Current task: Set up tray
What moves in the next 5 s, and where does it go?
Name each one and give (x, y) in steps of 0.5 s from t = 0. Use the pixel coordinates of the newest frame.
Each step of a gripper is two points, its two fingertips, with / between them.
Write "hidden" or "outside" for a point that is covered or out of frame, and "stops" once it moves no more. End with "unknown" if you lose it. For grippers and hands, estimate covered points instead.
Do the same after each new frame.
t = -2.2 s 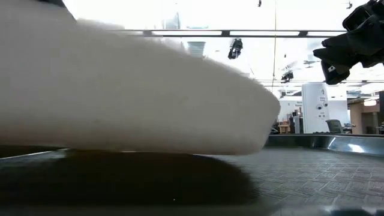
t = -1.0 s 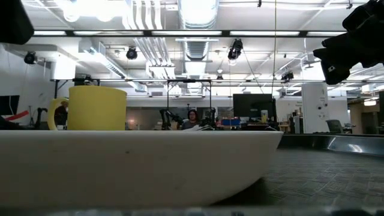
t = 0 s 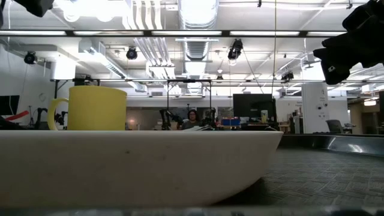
white bowl: hidden hidden hidden hidden (0, 119) (0, 91) (2, 62) (16, 64) (39, 63) (68, 58) (87, 62)

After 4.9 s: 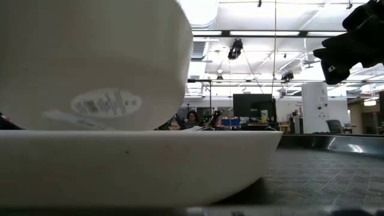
white bowl: (87, 60) (87, 70) (87, 80) (88, 88) stops

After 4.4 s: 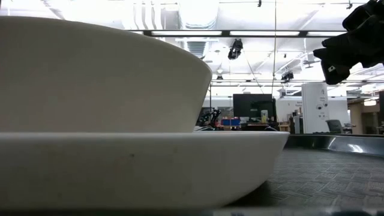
robot's right gripper: (322, 46)/(314, 54) (322, 46)/(314, 54) (322, 46)/(314, 54) (322, 46)/(314, 54) (322, 46)/(314, 54) (321, 43)/(314, 52) (319, 41)/(312, 50) (308, 7)/(306, 15) outside outside (265, 10)/(267, 14)

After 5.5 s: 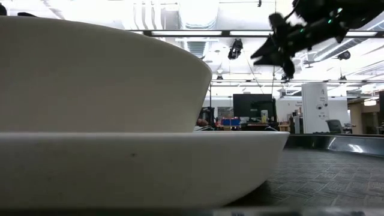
gray cloth napkin: (195, 130) (195, 130) (195, 130) (195, 130) (195, 130) (195, 130) (195, 130) (196, 128) (200, 118) (208, 113) (218, 108)
robot's right gripper: (250, 59)/(252, 64) (236, 75)/(238, 80) (227, 102)/(230, 106) (223, 106)/(227, 112) (213, 112)/(218, 120) (204, 123)/(209, 132) (199, 129)/(203, 137) (201, 124)/(201, 124) (196, 93)/(196, 93) (203, 67)/(203, 67) (226, 71)/(226, 71)

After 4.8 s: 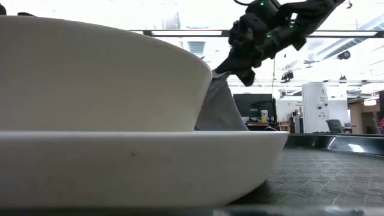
gray cloth napkin: (213, 110) (225, 106) (248, 113) (276, 112) (314, 118) (337, 117) (351, 107) (357, 146) (354, 157) stops
robot's right gripper: (217, 72)/(217, 72) (242, 72)/(241, 72) (269, 84)/(269, 84) (301, 81)/(301, 81) (347, 72)/(347, 73) outside outside outside outside outside outside

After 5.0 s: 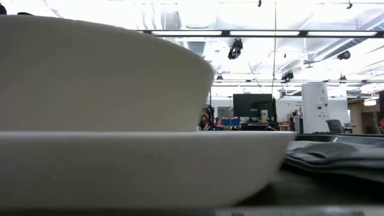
white plate: (120, 169) (136, 172) (139, 172) (139, 172) (139, 172) (139, 172) (140, 172) (142, 171) (144, 171) (143, 169) (143, 167)
white bowl: (92, 88) (100, 86) (101, 85) (101, 85) (101, 85) (101, 85) (102, 85) (103, 86) (105, 86) stops
black serving tray: (226, 166) (237, 168) (239, 168) (239, 168) (239, 168) (239, 168) (239, 168) (241, 167) stops
robot's right gripper: outside outside outside (356, 127)/(326, 123) (346, 121)/(315, 119) (351, 156)/(318, 150) (349, 160)/(332, 160) (367, 165)/(342, 162) (356, 165)/(344, 164) (348, 161)/(339, 161) (346, 145)/(323, 141)

